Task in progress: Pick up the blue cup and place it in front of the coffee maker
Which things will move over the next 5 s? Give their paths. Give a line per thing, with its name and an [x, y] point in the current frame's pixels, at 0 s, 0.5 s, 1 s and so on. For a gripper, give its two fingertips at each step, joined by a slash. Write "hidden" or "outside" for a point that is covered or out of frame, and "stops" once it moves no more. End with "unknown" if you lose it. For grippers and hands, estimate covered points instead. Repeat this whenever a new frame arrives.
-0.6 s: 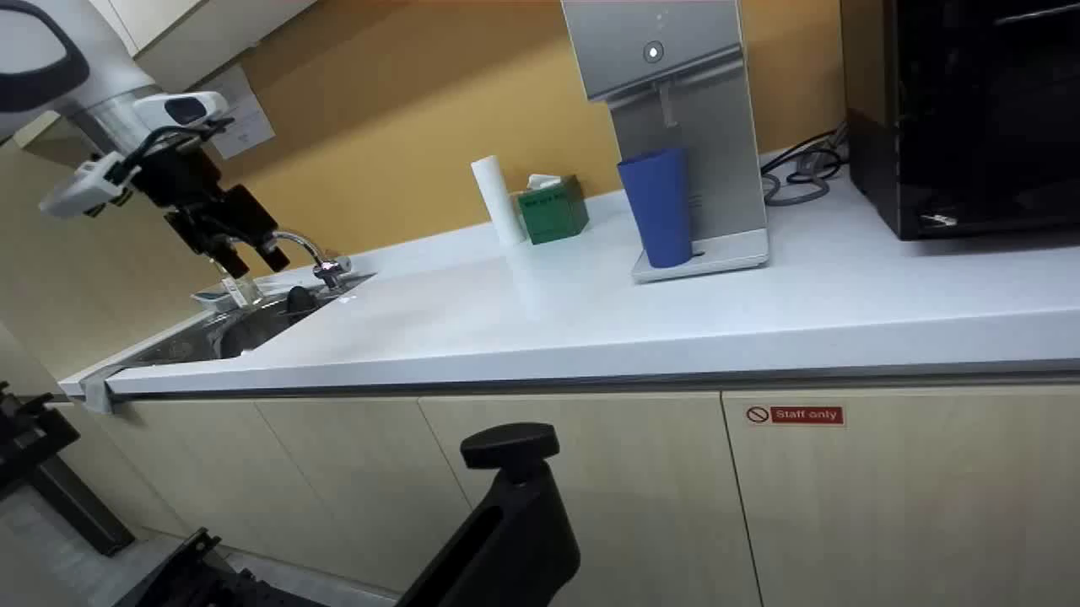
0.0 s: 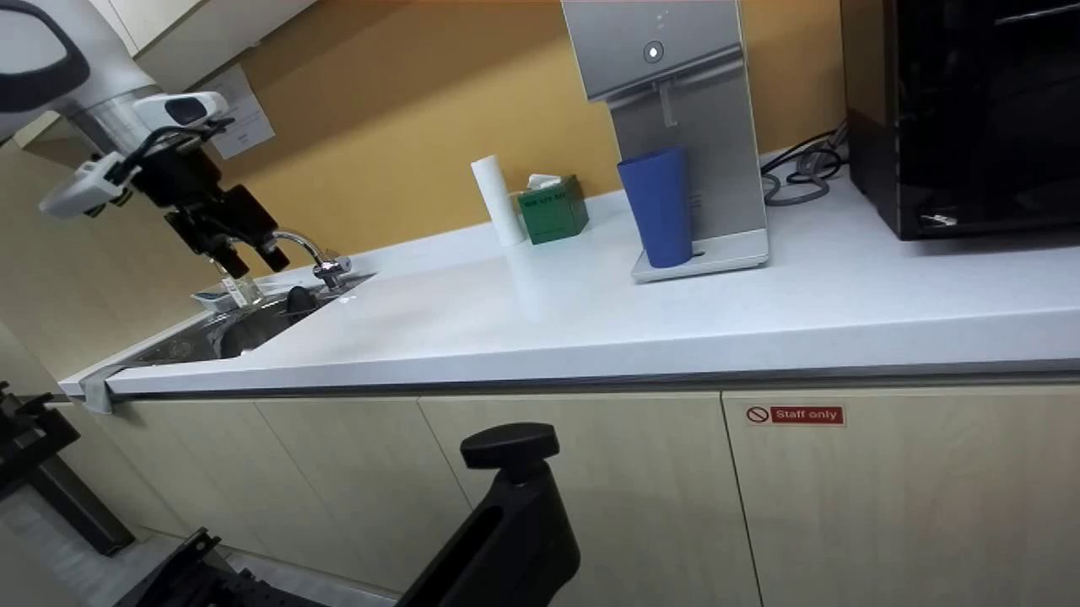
gripper: [283, 268]/[245, 276] [296, 257]/[261, 269] [359, 190]/[336, 210] [421, 173]/[402, 187] [462, 194]/[425, 200] [465, 191]/[427, 198] [536, 160]/[490, 171] [610, 173]/[558, 184] [634, 168]/[580, 180] [642, 160]/[589, 175] [629, 175]/[577, 189]

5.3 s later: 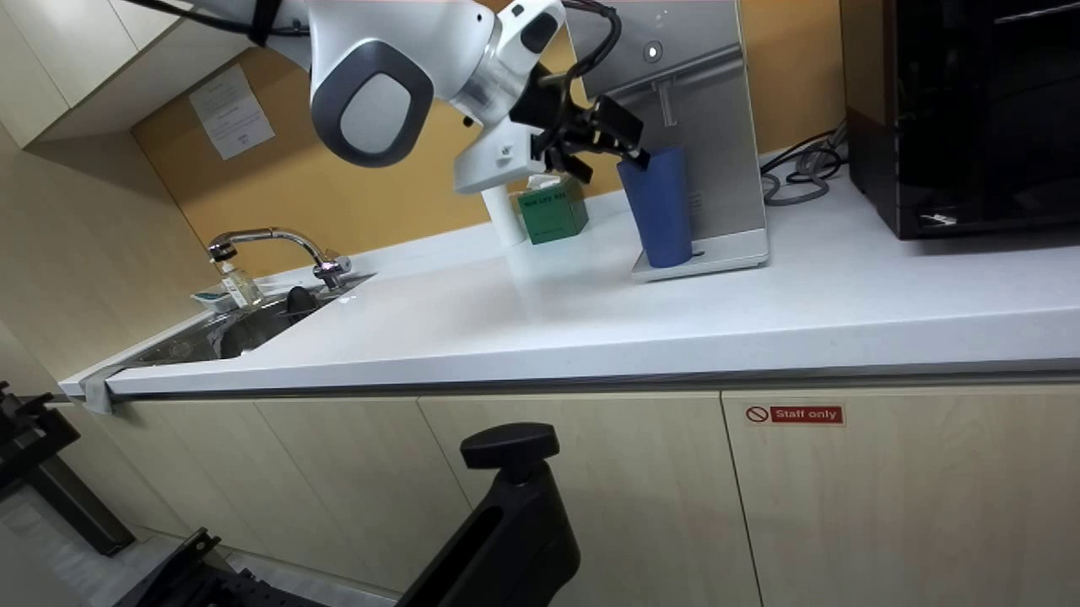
blue cup: [658, 207] [658, 207] [666, 206] [675, 202] [675, 202] [674, 201] [683, 196] [687, 186] [688, 212] [682, 180] [688, 194]
gripper: [645, 162]/[592, 178] [664, 170]/[611, 184] [676, 178]/[621, 188] [711, 207]/[650, 215] [708, 212]/[648, 225] [705, 202]/[648, 221] [710, 196]/[664, 210] [712, 187]/[667, 201] [714, 217]/[668, 227] [708, 184]/[662, 194] [714, 205]/[669, 209]

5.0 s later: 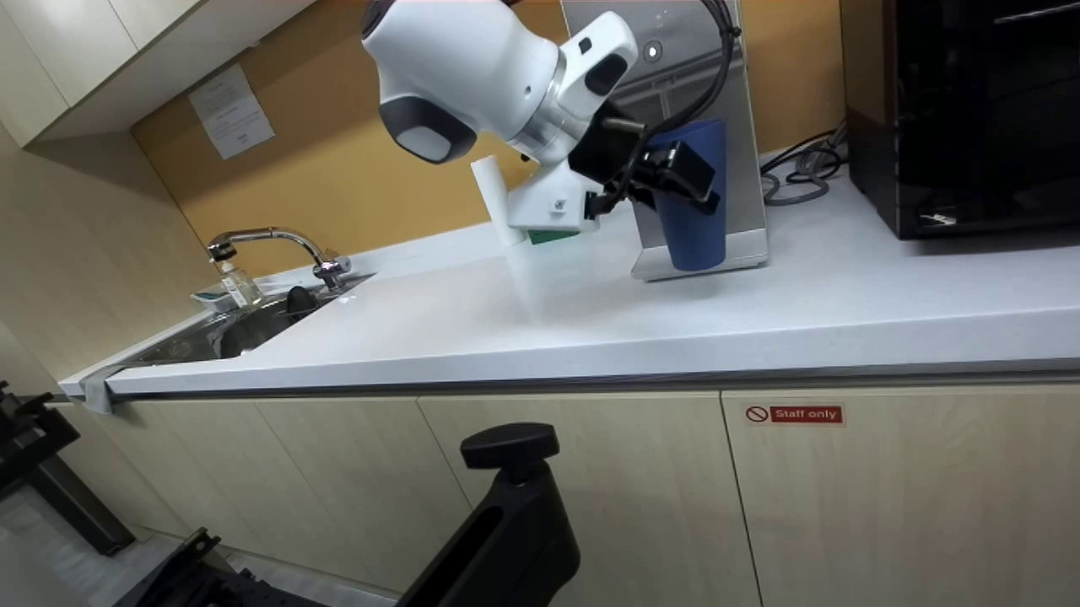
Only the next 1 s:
blue cup: [688, 194] [688, 216] [687, 238]
gripper: [714, 205]/[669, 209] [718, 254]/[673, 251] [713, 242]/[656, 245]

